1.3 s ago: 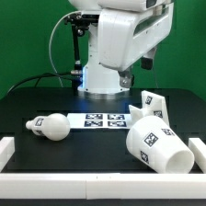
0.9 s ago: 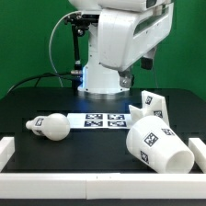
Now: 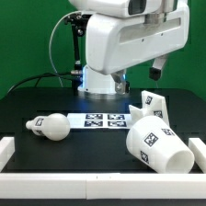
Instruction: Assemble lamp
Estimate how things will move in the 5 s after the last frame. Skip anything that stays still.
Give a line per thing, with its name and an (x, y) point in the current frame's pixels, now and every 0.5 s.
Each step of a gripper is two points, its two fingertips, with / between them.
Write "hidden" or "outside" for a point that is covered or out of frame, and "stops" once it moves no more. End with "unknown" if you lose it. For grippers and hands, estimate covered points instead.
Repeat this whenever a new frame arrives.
gripper: (125, 90)/(153, 79) (128, 96)/(155, 85) (132, 115)/(162, 104) (138, 125)/(171, 116) (149, 127)/(184, 118) (138, 125)/(177, 118) (136, 118)/(173, 111) (133, 123)/(175, 122) (135, 133)/(177, 132) (147, 140)/(192, 138) (143, 149)/(188, 146)

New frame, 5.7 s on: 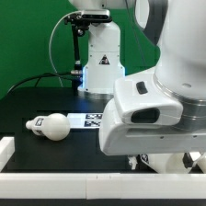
white lamp shade: (159, 146) (157, 146) (151, 140) (145, 134) (140, 131) (136, 129) (149, 124) (144, 116) (133, 110) (98, 114) (63, 119)
gripper: (141, 166)/(184, 164) (132, 166)/(174, 164) (123, 141)/(161, 140) (121, 139)/(159, 138) (121, 136)/(159, 136) (130, 136)/(154, 136) (141, 136)/(143, 136) (133, 111)/(135, 111) (125, 102)/(127, 102) (63, 83)/(65, 83) (44, 85)/(46, 85)

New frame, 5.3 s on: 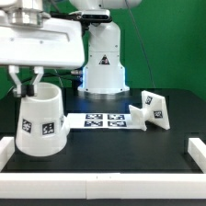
white lamp shade: (42, 121) (51, 136) (56, 137) (51, 145) (53, 146) stops
gripper: (26, 95)/(28, 95) (31, 116)/(32, 116) (35, 117)/(37, 117) (20, 119)/(52, 117) (16, 118)/(58, 115) (37, 89)/(81, 86) (68, 91)/(111, 87) (92, 89)/(132, 85) (104, 91)/(144, 87) (107, 100)/(142, 99) (110, 102)/(138, 105)

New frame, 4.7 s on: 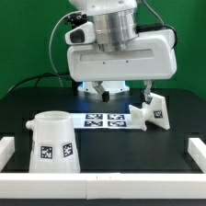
white square lamp base: (151, 112) (151, 112) (151, 112) (151, 112) (151, 112) (151, 112) (151, 112) (151, 107) (151, 100) (150, 92) (142, 96)
gripper: (109, 100)/(142, 101) (112, 105)/(134, 108) (114, 106)/(135, 109) (125, 101)/(143, 104) (126, 106)/(143, 111) (128, 107)/(144, 114) (133, 108)/(150, 116) (136, 109)/(148, 115) (135, 107)/(148, 112) (134, 84)/(149, 84) (125, 87)/(142, 85)

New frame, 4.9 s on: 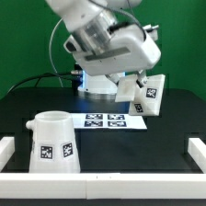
white square lamp base: (142, 95) (142, 100) (151, 109) (157, 115) (166, 120) (170, 126) (175, 132) (177, 142) (176, 154) (176, 163) (176, 163)
gripper: (129, 86)/(146, 86) (127, 91)/(149, 86) (126, 91)/(153, 86) (136, 102)/(165, 97) (149, 107)/(179, 103) (149, 109)/(180, 105) (158, 119)/(188, 116) (156, 127)/(186, 124) (159, 150)/(190, 148) (161, 158)/(191, 155) (156, 158)/(196, 155)

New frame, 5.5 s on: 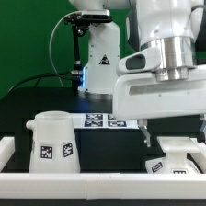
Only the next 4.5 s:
gripper: (156, 145)/(198, 142) (148, 124)/(189, 121) (143, 113)/(184, 110) (130, 105)/(167, 102) (115, 97)/(150, 95) (87, 99)/(120, 94) (77, 100)/(110, 94) (62, 108)/(90, 100) (60, 112)/(82, 99) (59, 114)/(79, 106)

